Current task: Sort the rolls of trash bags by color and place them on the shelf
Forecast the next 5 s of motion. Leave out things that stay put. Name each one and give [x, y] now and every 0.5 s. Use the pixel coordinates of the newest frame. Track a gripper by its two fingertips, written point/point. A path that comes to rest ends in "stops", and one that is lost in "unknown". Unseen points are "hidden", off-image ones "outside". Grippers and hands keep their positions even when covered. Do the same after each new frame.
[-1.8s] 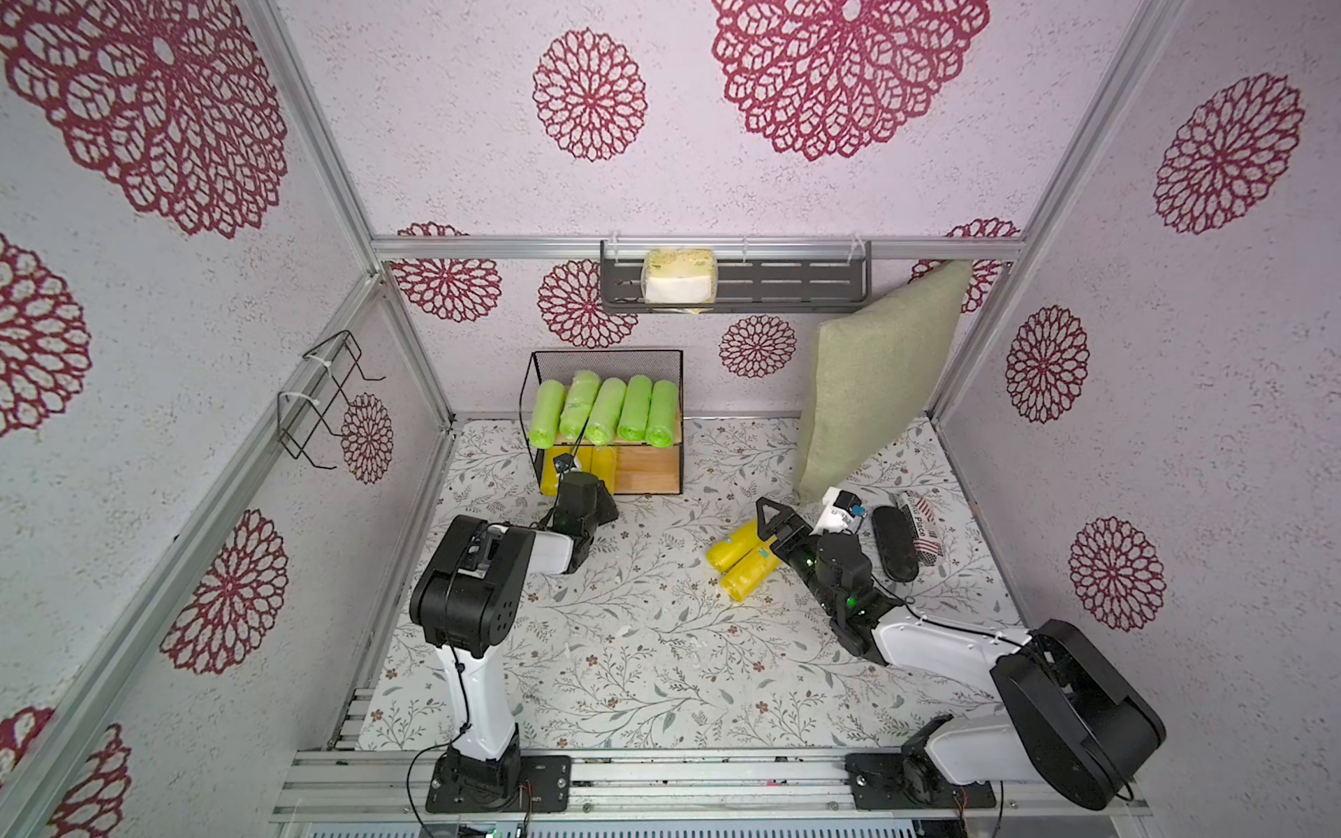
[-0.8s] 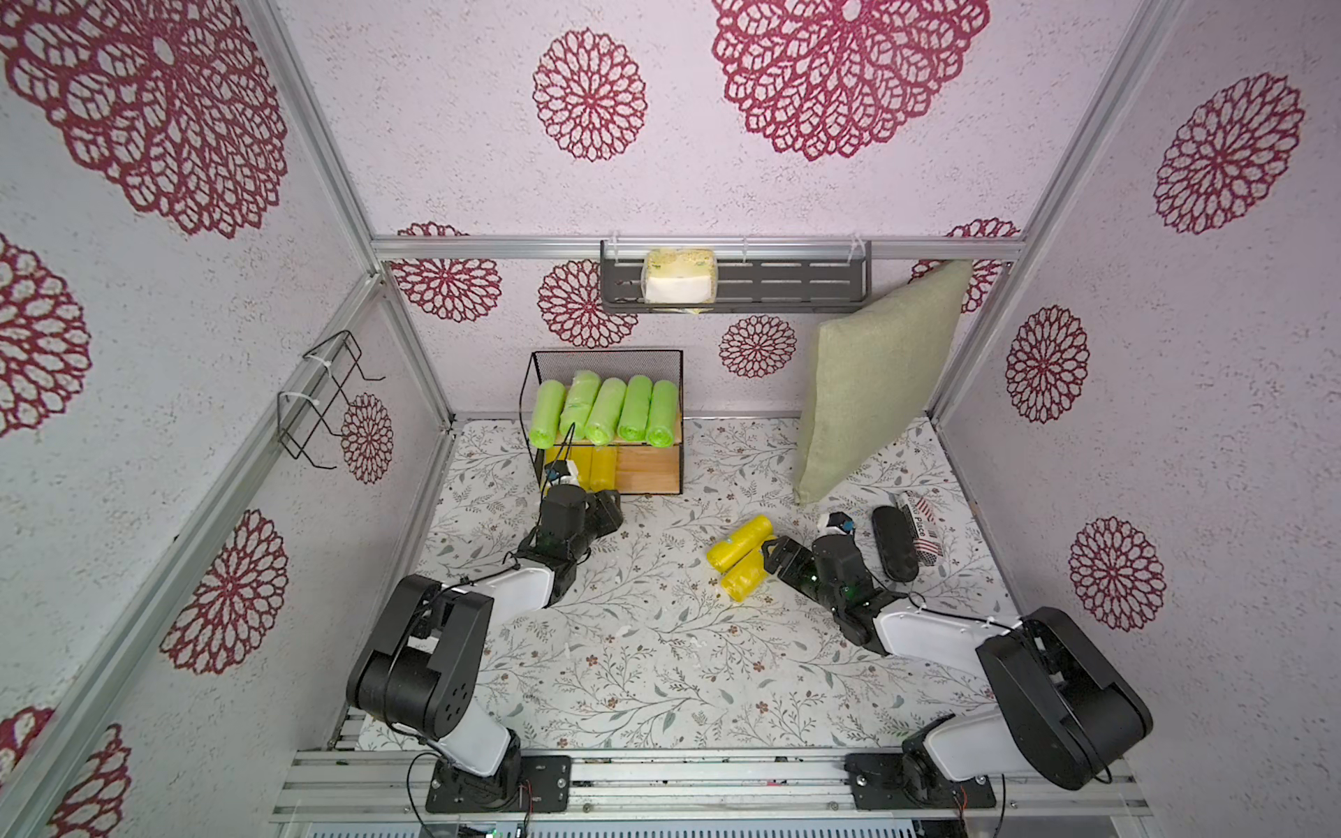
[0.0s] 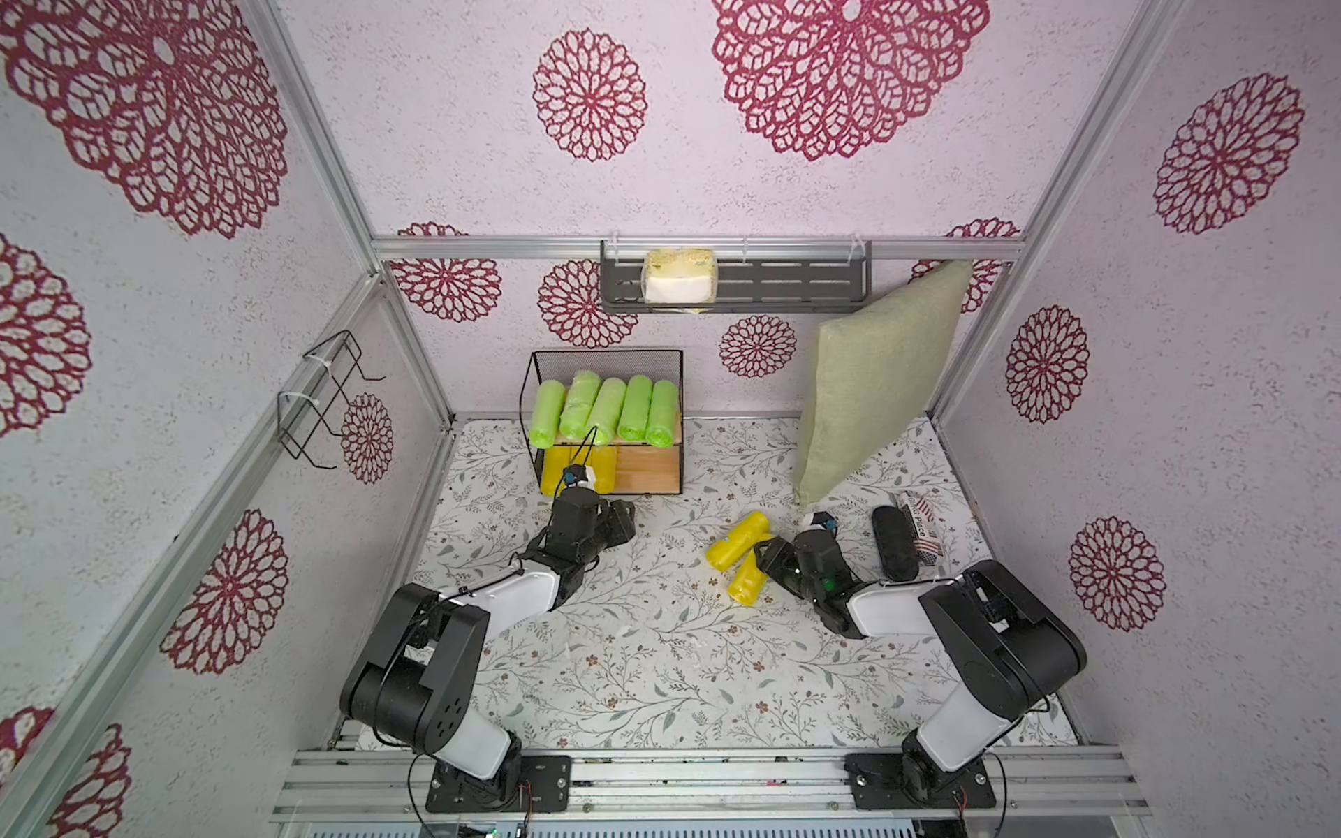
yellow trash bag roll: [738, 541] [755, 508] [761, 480] [750, 480] [744, 484] hidden hidden hidden hidden hidden hidden
yellow trash bag roll: [752, 572] [744, 555] [740, 545] stops
robot's left gripper: [610, 515]/[633, 508] [642, 497]/[671, 493] [712, 491]/[735, 494] [733, 494]/[747, 493] [730, 497]/[737, 496] [641, 528]/[654, 526] [615, 507]/[630, 507] [613, 489]/[630, 490] [614, 491]/[635, 493] [611, 492]/[641, 495] [611, 504]/[639, 506]
robot's right gripper: [757, 546]/[775, 560] [788, 515]/[800, 527] [769, 457]/[775, 467] [759, 456]/[765, 465] [758, 450]/[770, 468] [776, 458]/[798, 476] [770, 465]/[793, 483] stops

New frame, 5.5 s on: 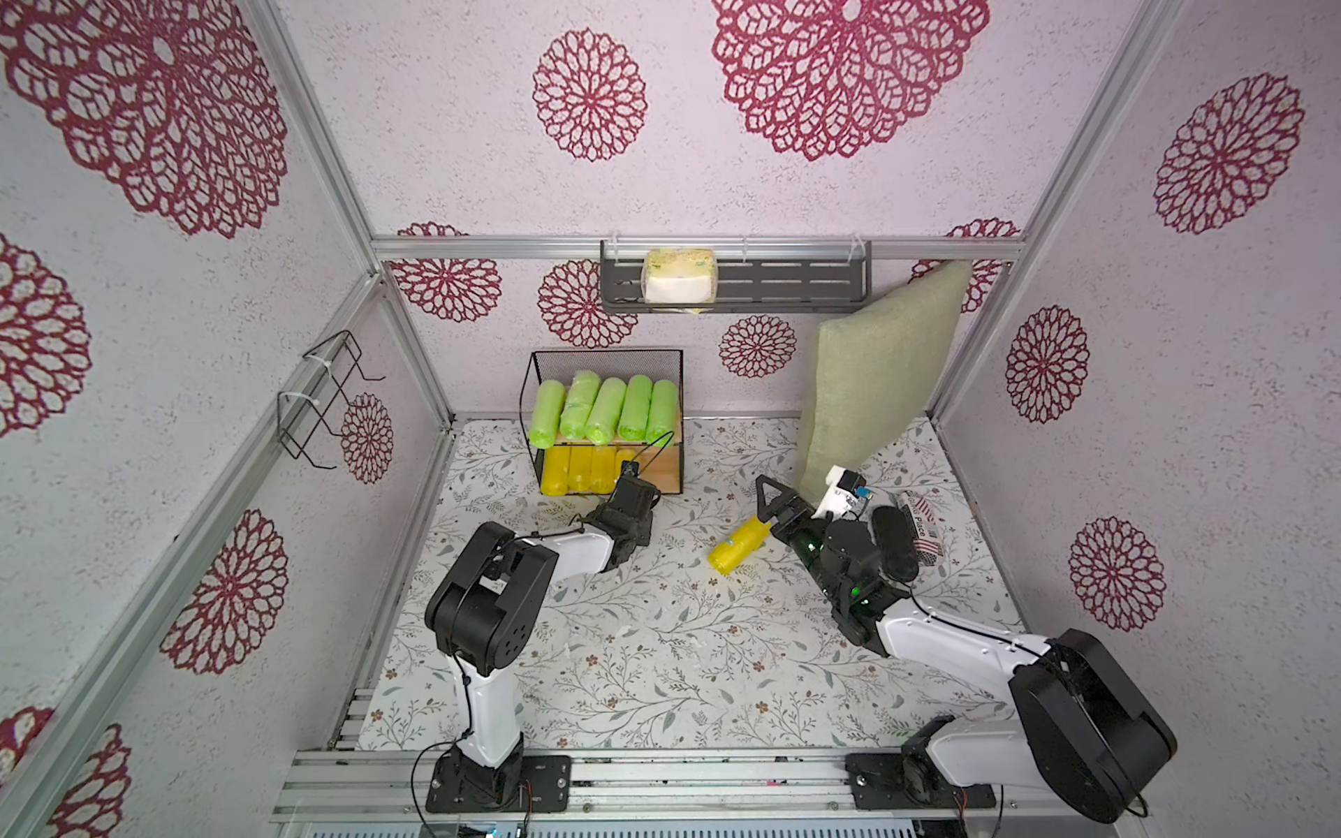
yellow trash bag roll: [740, 545] [740, 545] [740, 545] [740, 545] [740, 545] [744, 543] [746, 520] [740, 486] [733, 486] [697, 495] [659, 490]
robot's left gripper: [620, 514]/[629, 515] [617, 495]/[628, 496] [616, 491]/[633, 492] [612, 498]/[639, 499] [621, 498]/[652, 497] [625, 499]/[656, 497] [671, 503]/[703, 503] [716, 505]/[735, 502] [726, 501]/[735, 500] [692, 507]/[704, 507] [639, 518]/[657, 517]
robot's right gripper: [759, 478]/[782, 495] [759, 478]/[782, 495] [759, 482]/[782, 500] [749, 503]/[778, 522] [739, 516]/[771, 536] [740, 522]/[759, 535] [748, 489]/[760, 499] [744, 464]/[751, 473] [744, 462]/[751, 473] [758, 461]/[776, 479] [761, 470]/[783, 489]

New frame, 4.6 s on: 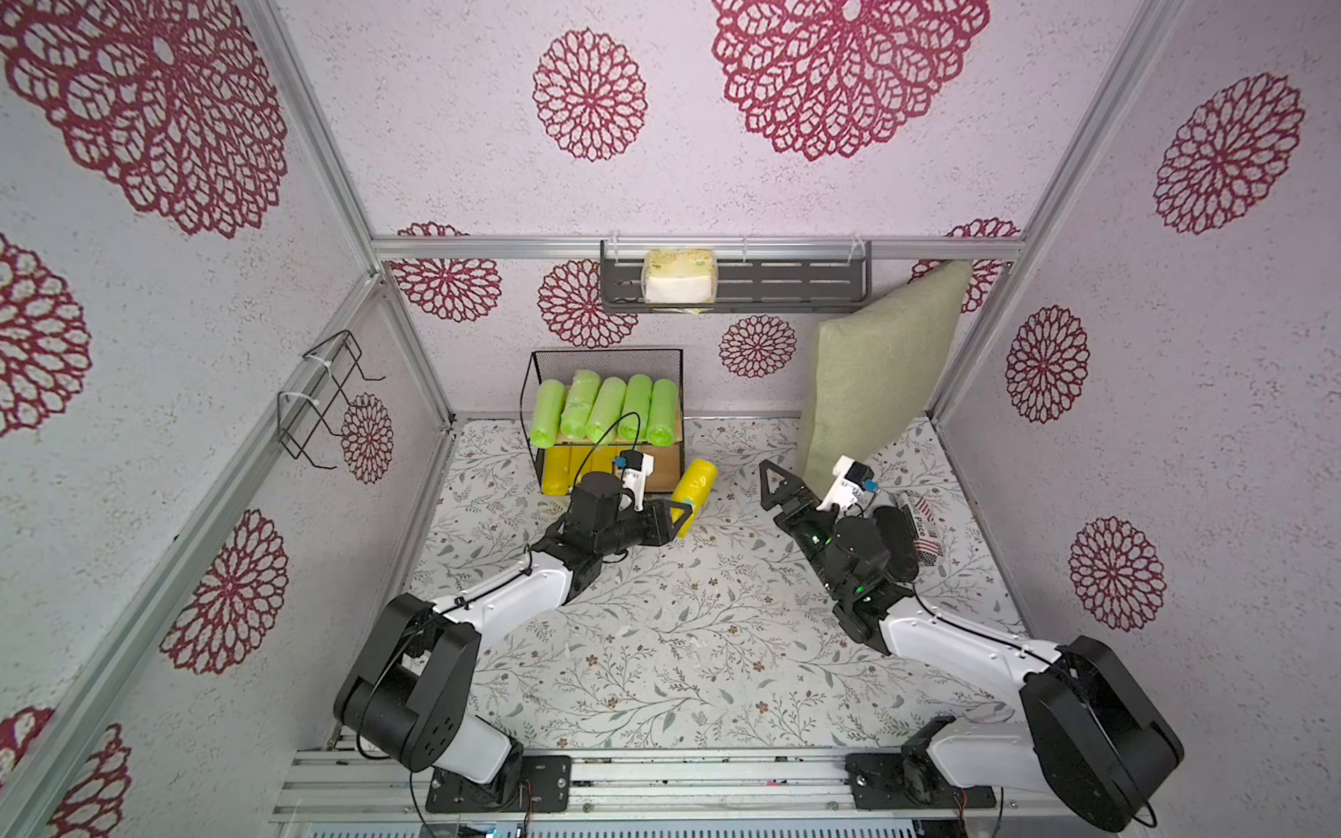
yellow trash bag roll: [689, 497] [652, 488] [654, 473] stops
robot's left gripper: [676, 511]/[691, 511] [637, 514]/[655, 513] [639, 497]/[657, 497] [645, 489]/[662, 489] [643, 486]/[663, 486] [638, 487]/[666, 487] [632, 492]/[665, 490] [647, 519]/[658, 519] [650, 500]/[659, 499] stops
robot's right gripper: [763, 463]/[782, 481] [759, 472]/[781, 490] [759, 477]/[781, 496] [758, 478]/[780, 497] [758, 478]/[780, 497] [758, 479]/[780, 497] [758, 480]/[780, 498] stops

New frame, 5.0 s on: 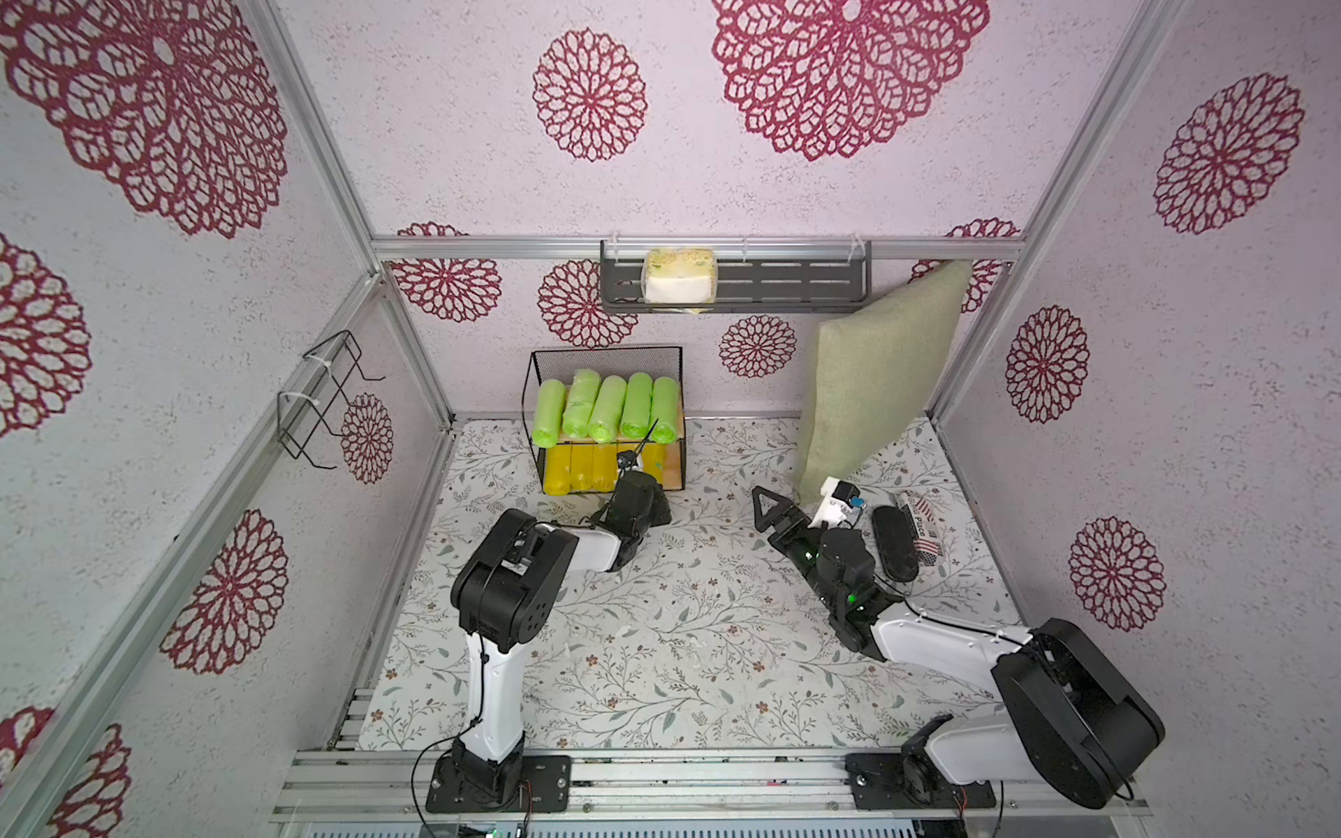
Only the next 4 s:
robot's left gripper: [648, 495]/[658, 493] [646, 486]/[658, 482] [629, 496]/[652, 489] [529, 490]/[577, 478] [455, 523]/[508, 507] [466, 534]/[516, 522] [469, 522]/[519, 511] stops
robot's right gripper: [756, 489]/[778, 508] [757, 495]/[780, 514] [770, 496]/[806, 508] [843, 486]/[898, 500] [868, 526]/[923, 541] [866, 527]/[922, 535] [859, 526]/[914, 530] [848, 528]/[903, 527] [848, 528]/[901, 526]

